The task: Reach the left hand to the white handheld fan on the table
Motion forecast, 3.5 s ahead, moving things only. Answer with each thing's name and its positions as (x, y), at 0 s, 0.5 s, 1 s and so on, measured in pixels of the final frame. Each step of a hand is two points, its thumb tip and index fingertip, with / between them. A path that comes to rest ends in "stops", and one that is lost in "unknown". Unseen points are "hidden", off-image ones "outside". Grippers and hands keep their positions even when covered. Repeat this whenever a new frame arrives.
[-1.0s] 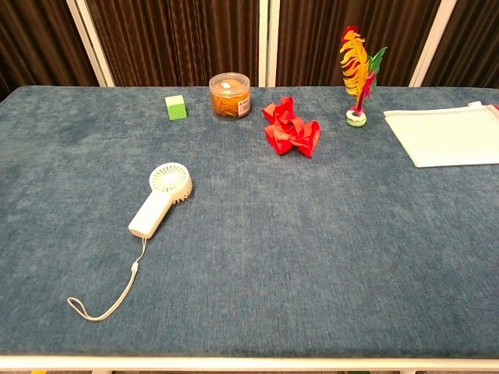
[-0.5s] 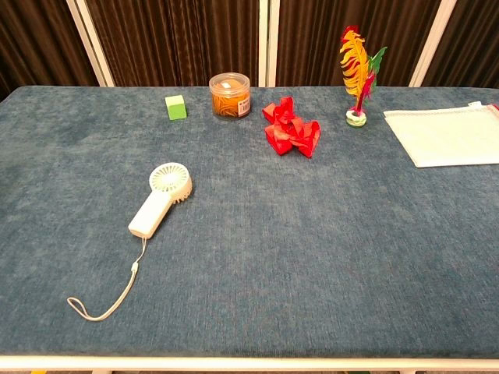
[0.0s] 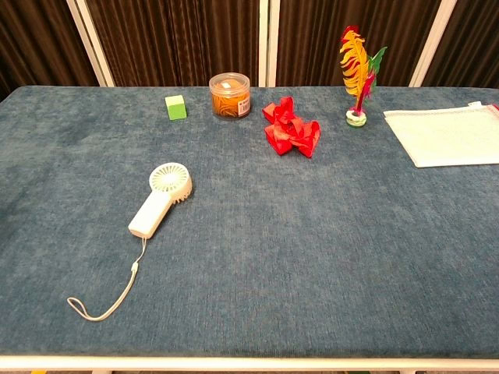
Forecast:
left robot hand: outside (24, 210)/(73, 153) (75, 239)/(122, 190) (100, 241)/(144, 196) (114, 235)/(155, 193) (117, 236)/(159, 195) (118, 239)/(160, 195) (115, 230)/(156, 187)

